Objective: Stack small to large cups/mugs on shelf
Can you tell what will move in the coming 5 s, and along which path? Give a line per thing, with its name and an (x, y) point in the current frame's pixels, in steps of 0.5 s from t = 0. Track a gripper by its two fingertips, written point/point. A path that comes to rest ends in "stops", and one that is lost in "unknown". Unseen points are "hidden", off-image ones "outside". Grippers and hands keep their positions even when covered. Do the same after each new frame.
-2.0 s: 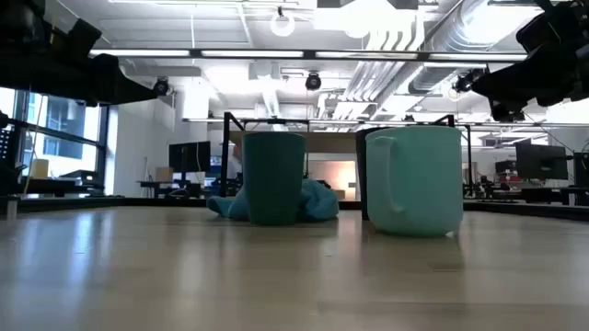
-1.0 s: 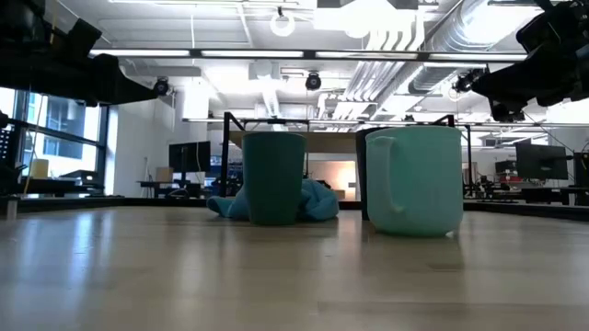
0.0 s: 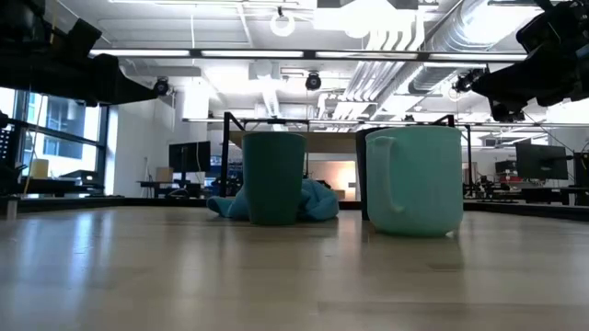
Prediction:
robot's left gripper: (151, 96)/(157, 95) (151, 95)/(157, 96) (153, 94)/(159, 94) (141, 64)/(120, 50) (140, 63)/(119, 48) (143, 60)/(124, 41) (144, 61)/(126, 42) (148, 64)/(132, 47) (150, 66)/(135, 48) (148, 68)/(133, 47) (145, 68)/(127, 52)
robot's right gripper: (471, 102)/(467, 105) (471, 102)/(467, 105) (471, 102)/(467, 105) (471, 102)/(467, 105) (470, 98)/(466, 103) (471, 39)/(466, 47) outside outside (455, 66)/(455, 75) (433, 98)/(434, 105) (420, 110)/(423, 121)

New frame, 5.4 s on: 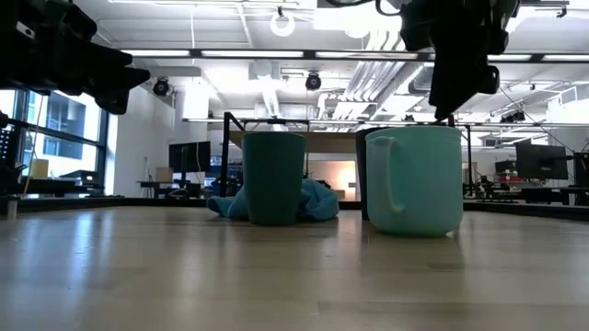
mint green mug: (414, 181) (414, 181) (414, 181) (414, 181) (412, 181) (411, 179) (416, 168) (430, 134) (436, 83) (406, 56) (401, 60)
robot's right gripper: (424, 123)/(430, 135) (415, 136)/(423, 147) (408, 147)/(418, 157) (437, 148)/(453, 159) (442, 146)/(463, 157) (426, 169)/(448, 179) (431, 173)/(436, 175) (438, 162)/(438, 162) (452, 71)/(452, 71) (424, 55)/(424, 55) (417, 67)/(417, 67)

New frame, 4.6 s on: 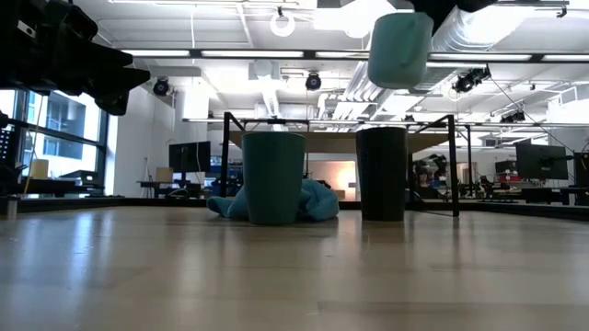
mint green mug: (400, 51) (401, 62) (401, 72) (393, 83) (385, 101) (389, 107) stops
robot's right gripper: (420, 58)/(420, 58) (418, 69)/(418, 69) (421, 77)/(421, 77) (410, 90)/(410, 90) (398, 107)/(398, 107) (405, 113)/(405, 113) (405, 114)/(405, 114) (405, 114)/(405, 114) (403, 119)/(403, 119) (404, 118)/(404, 118) (405, 114)/(405, 114)

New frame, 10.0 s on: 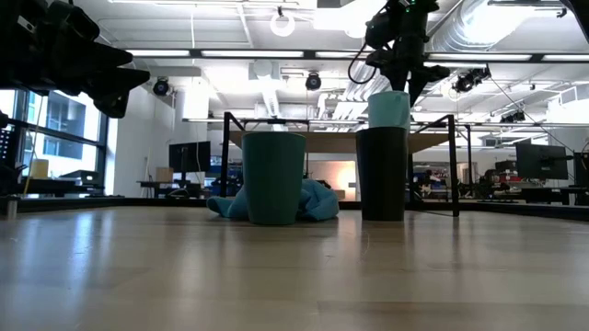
robot's left gripper: (147, 74)/(131, 59) (145, 65)/(128, 45) outside outside outside (150, 58)/(139, 31) (168, 65)/(159, 37) (216, 75)/(215, 51) (243, 113)/(250, 99) (268, 118)/(270, 108) (271, 124)/(271, 118)
robot's right gripper: (398, 115)/(409, 117) (390, 79)/(400, 84) (403, 8)/(409, 17) outside outside outside/(413, 10) (412, 4)/(407, 24) (441, 2)/(435, 22) outside outside outside

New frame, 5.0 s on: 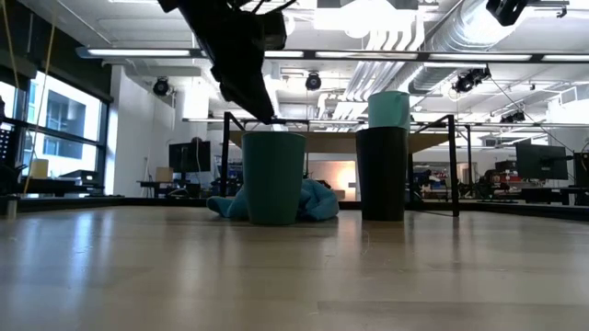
dark teal cup: (273, 177) (273, 177) (273, 177) (276, 175) (282, 170) (298, 128) (306, 82) (318, 88) (321, 94) (324, 100) (327, 106)
robot's left gripper: (271, 124)/(271, 118) (274, 143)/(275, 138) (276, 145)/(277, 143) (275, 148)/(275, 147) (280, 141)/(280, 141) (293, 104)/(293, 104) (297, 66)/(297, 66) (305, 73)/(305, 73) (309, 82)/(309, 82) (313, 85)/(313, 85) (312, 96)/(312, 96)

